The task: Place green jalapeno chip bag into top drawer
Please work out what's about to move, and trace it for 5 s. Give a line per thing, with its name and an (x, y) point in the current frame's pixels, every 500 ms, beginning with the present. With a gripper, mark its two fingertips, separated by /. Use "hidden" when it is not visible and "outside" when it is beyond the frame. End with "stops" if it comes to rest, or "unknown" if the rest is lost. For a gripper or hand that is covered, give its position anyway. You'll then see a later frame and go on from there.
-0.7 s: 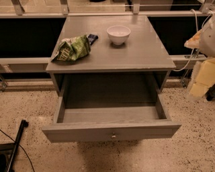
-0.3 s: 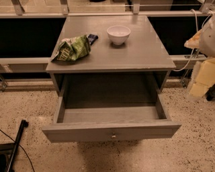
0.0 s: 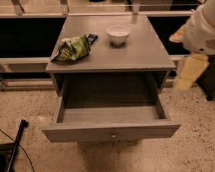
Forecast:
robot gripper with yellow fingers: (178, 92)/(170, 39) (157, 86)/(148, 32) (146, 85)/(136, 31) (126, 80)/(113, 33) (116, 76)/(103, 34) (111, 72)/(98, 34) (105, 66)/(93, 32) (100, 59)/(88, 31) (93, 57)/(83, 32) (86, 53)/(79, 36) (82, 48)/(78, 38)

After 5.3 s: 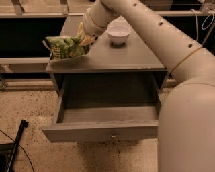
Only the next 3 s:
green jalapeno chip bag: (67, 47) (76, 46) (90, 60) (106, 82) (114, 94) (116, 96) (122, 100)
robot gripper with yellow fingers: (80, 45)/(78, 38) (91, 45)/(89, 37) (103, 59)/(102, 52) (117, 81)/(116, 75) (123, 93)/(122, 88) (124, 97)/(123, 88) (124, 102)/(123, 83)

